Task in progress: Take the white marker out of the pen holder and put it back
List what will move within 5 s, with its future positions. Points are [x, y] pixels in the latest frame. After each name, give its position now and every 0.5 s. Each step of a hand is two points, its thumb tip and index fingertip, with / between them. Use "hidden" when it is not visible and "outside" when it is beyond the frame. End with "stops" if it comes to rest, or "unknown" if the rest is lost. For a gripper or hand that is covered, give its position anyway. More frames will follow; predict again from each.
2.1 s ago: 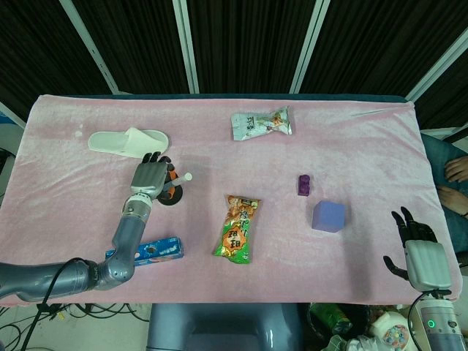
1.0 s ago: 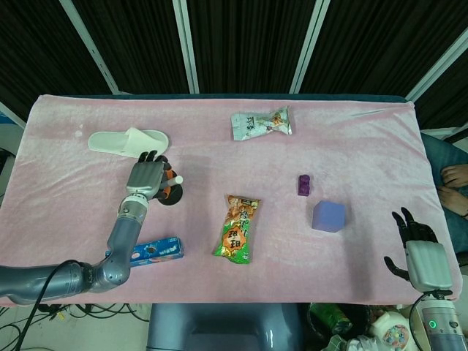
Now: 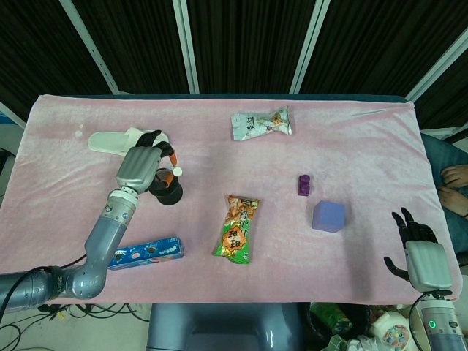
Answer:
white-capped translucent marker: [171, 175] [175, 171] [193, 180] [200, 184] [186, 171] [196, 180] [188, 197] [147, 181] [150, 167] [171, 174] [159, 176]
left robot hand: [172, 174]/[175, 165] [171, 171]/[175, 161] [193, 183]/[197, 173] [200, 190]/[203, 180] [186, 174]/[191, 165] [195, 183]/[201, 172] [191, 204]/[195, 190] [151, 188]/[154, 176] [148, 172]/[154, 160] [171, 179]/[176, 166] [161, 184]/[165, 169]

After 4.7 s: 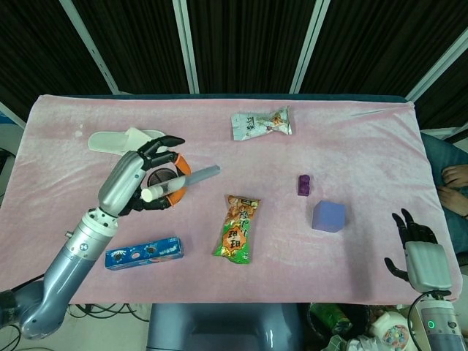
white-capped translucent marker: [181, 183] [144, 172] [151, 178] [143, 173] [144, 170] [153, 175] [159, 179] [161, 181] [164, 183] [170, 185] [174, 183]
left robot hand: [184, 188]/[188, 174] [145, 181]/[150, 165] [154, 184]/[158, 172] [145, 178]/[146, 168] [144, 174]/[147, 165] [154, 179]/[155, 170] [158, 184]/[160, 173] [160, 185]/[161, 174] [162, 187]/[164, 177] [167, 189]/[169, 180] [166, 188]/[172, 173]

